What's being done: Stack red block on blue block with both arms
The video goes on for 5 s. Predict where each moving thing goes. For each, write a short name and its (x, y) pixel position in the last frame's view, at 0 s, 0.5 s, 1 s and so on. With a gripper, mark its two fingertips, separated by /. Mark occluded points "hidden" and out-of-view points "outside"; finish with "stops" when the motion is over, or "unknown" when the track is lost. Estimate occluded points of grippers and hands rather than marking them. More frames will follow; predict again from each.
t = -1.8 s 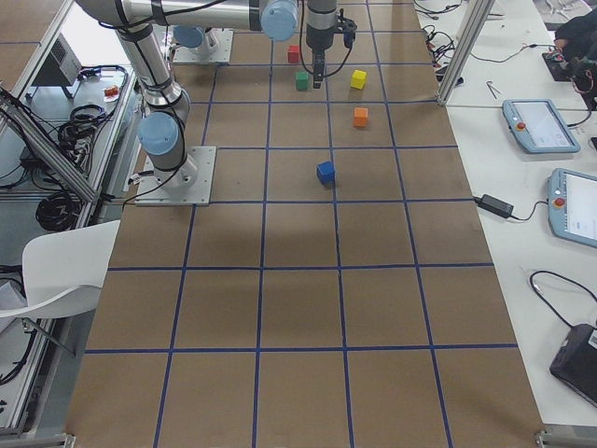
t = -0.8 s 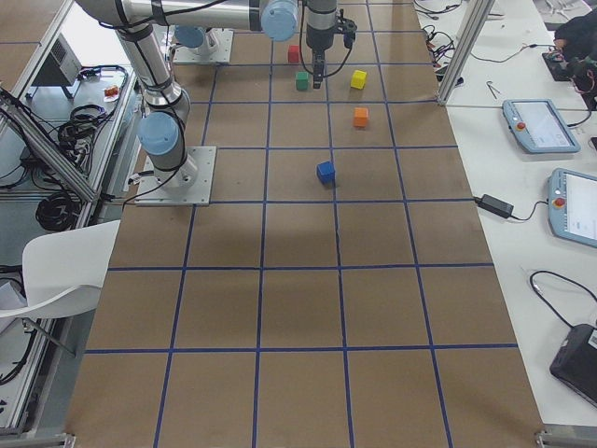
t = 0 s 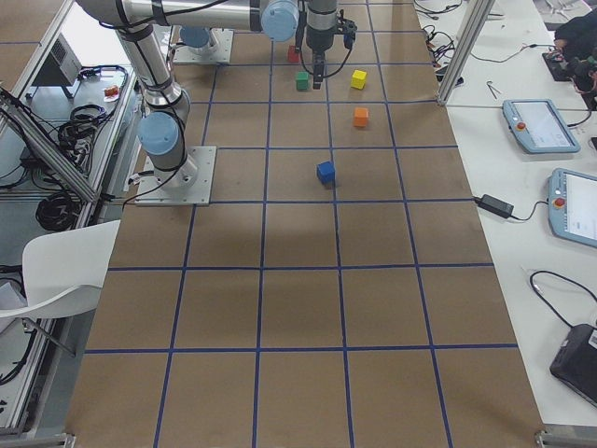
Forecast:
red block: (294, 54) (298, 52) (301, 50) (317, 54) (322, 69) (327, 84) (330, 93) (332, 96) stops
robot's left gripper: (295, 40)/(294, 51) (291, 49)/(290, 59) (299, 49)/(298, 56) (317, 46)/(318, 53) (330, 63)/(330, 70) (330, 84)/(330, 91) (331, 85)/(331, 97) (335, 52)/(335, 64) (329, 0)/(328, 12) outside outside
robot's right gripper: (316, 69)/(317, 88) (316, 70)/(316, 89) (316, 70)/(316, 89) (316, 70)/(316, 89) (315, 71)/(316, 90) (315, 72)/(315, 90) (313, 72)/(313, 91) (316, 76)/(316, 95) (324, 81)/(325, 100) (335, 75)/(341, 92) (334, 74)/(342, 89)

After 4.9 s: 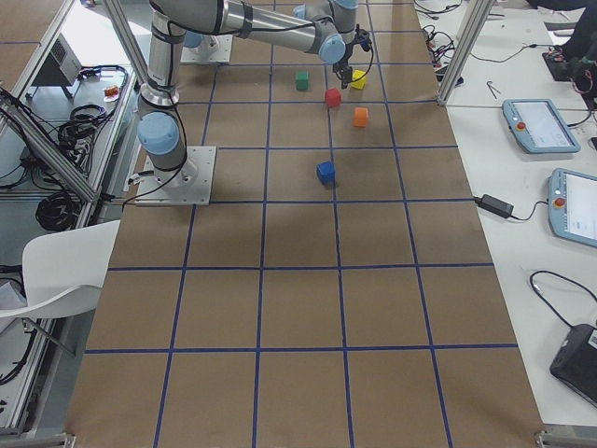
red block: (333, 97) (332, 97) (332, 96) (333, 93) (333, 93) (334, 108) (334, 125) (332, 144) (329, 158) (327, 161) (326, 163)
robot's right gripper: (335, 73)/(343, 88) (331, 82)/(340, 96) (328, 87)/(337, 101) (328, 93)/(333, 101) (330, 84)/(335, 93) (334, 94)/(338, 105) (331, 127)/(337, 139) (330, 147)/(337, 158) (327, 153)/(335, 164) (325, 156)/(332, 167) (323, 157)/(330, 169)

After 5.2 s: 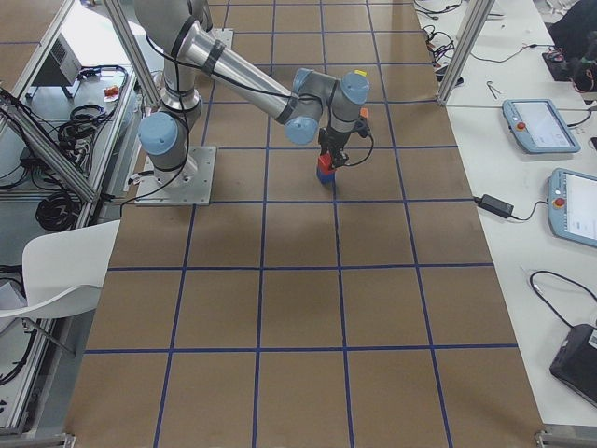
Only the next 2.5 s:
robot's right gripper: (323, 157)/(331, 169) (323, 151)/(334, 170) (328, 129)/(336, 150) (328, 78)/(334, 98) (323, 63)/(328, 83) (320, 64)/(325, 84)

